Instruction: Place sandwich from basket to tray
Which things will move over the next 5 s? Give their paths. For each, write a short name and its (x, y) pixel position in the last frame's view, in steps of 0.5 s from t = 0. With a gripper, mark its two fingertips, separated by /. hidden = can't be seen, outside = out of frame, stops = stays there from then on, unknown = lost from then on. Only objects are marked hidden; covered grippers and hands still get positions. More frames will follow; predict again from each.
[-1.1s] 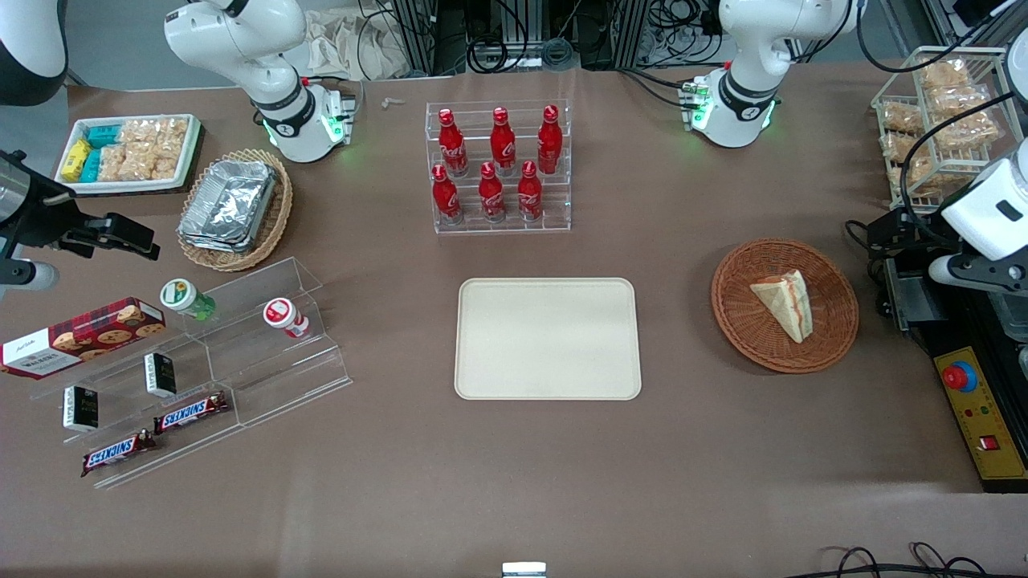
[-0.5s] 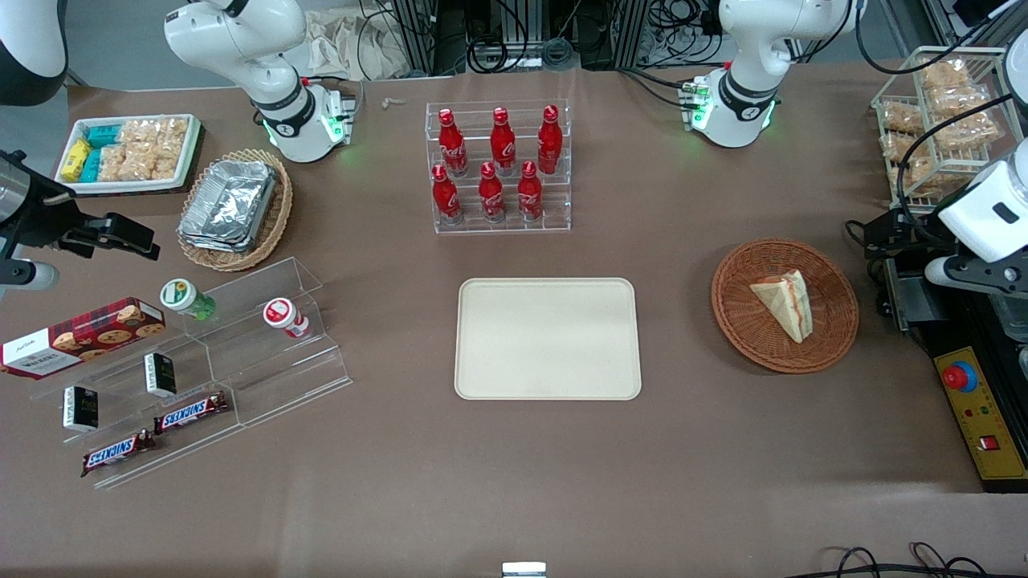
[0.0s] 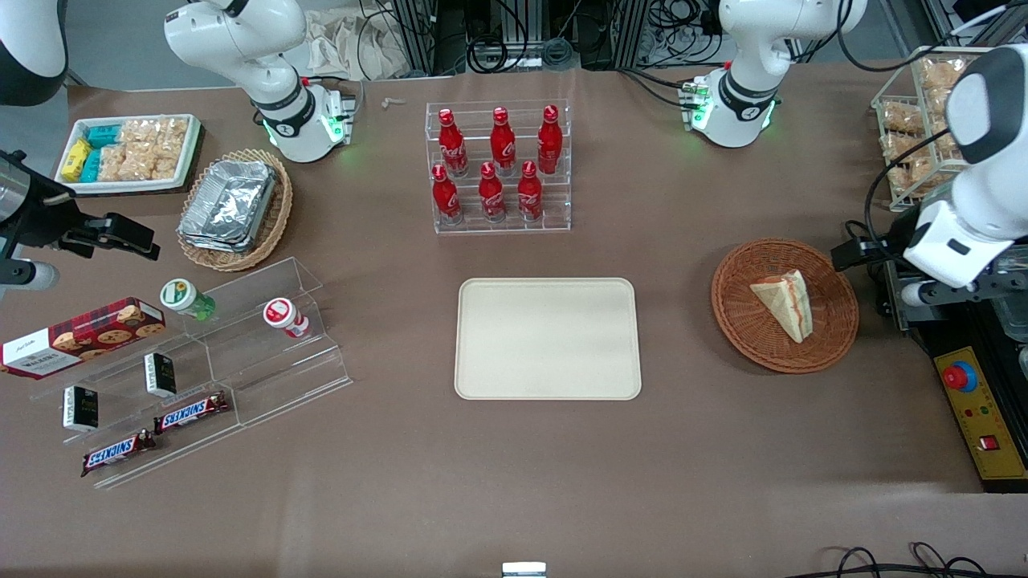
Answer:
wrapped triangular sandwich: (785, 303) (785, 303) (785, 303) (785, 303) (785, 302) (782, 285) (779, 269) (767, 260) (707, 288) (647, 315) (618, 329)
gripper: (836, 267)/(892, 259) (806, 279)/(844, 255) (783, 297)/(816, 269) (776, 303)/(806, 275) (776, 302)/(795, 283) (789, 297)/(799, 287) (835, 271)/(845, 264) (746, 241)/(759, 237) (642, 282)/(653, 280) (618, 308)/(627, 306) (614, 318)/(623, 316)

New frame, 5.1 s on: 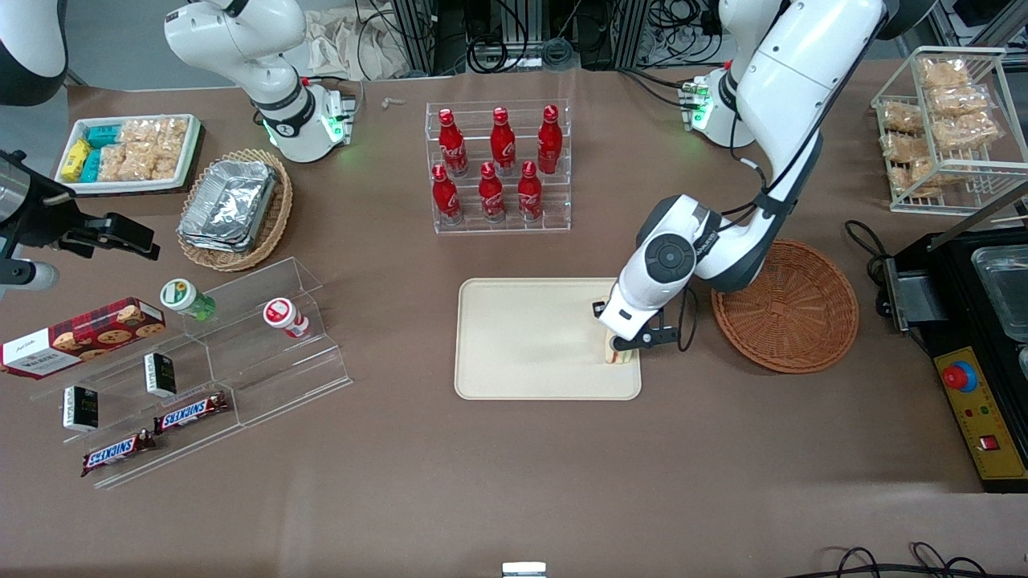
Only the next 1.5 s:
gripper: (612, 318)/(623, 316) (596, 322)/(635, 316) (630, 316)/(677, 304) (746, 291)/(802, 281)

